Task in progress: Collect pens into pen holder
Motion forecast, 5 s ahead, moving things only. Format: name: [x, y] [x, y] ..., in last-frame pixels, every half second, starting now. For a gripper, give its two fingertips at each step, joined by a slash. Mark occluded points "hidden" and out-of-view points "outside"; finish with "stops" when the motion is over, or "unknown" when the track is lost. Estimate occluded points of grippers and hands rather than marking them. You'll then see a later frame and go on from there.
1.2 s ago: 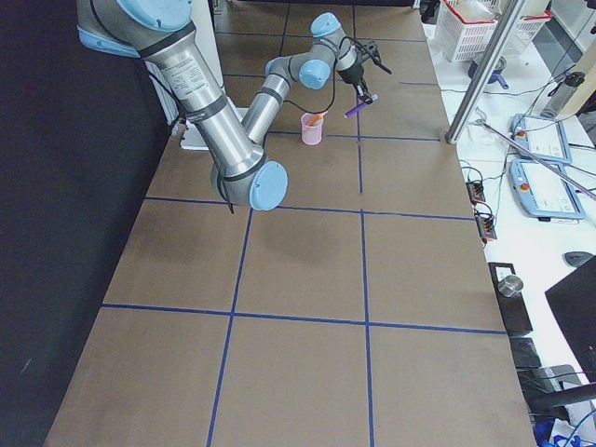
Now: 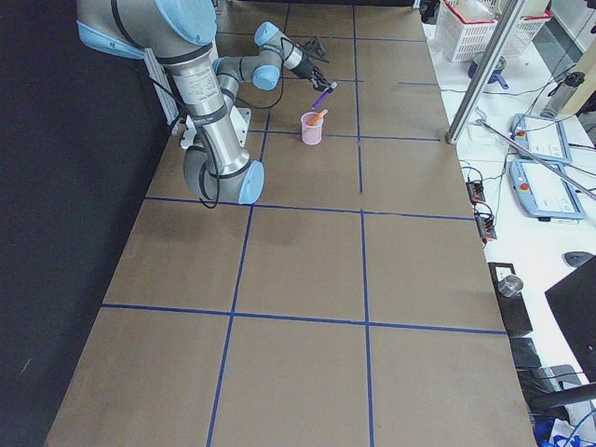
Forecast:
purple marker pen: [324, 96] [316, 105] [314, 111] [314, 115] [314, 119] stops
robot's right gripper: [329, 90]/[330, 93] [321, 100]/[322, 102] [320, 104]/[321, 107] [322, 97]/[324, 107] [339, 103]/[344, 116] [361, 133]/[368, 148] [385, 200]/[397, 221] [393, 252]/[407, 280] [371, 283]/[383, 315] [356, 295]/[367, 327] [339, 284]/[349, 315]

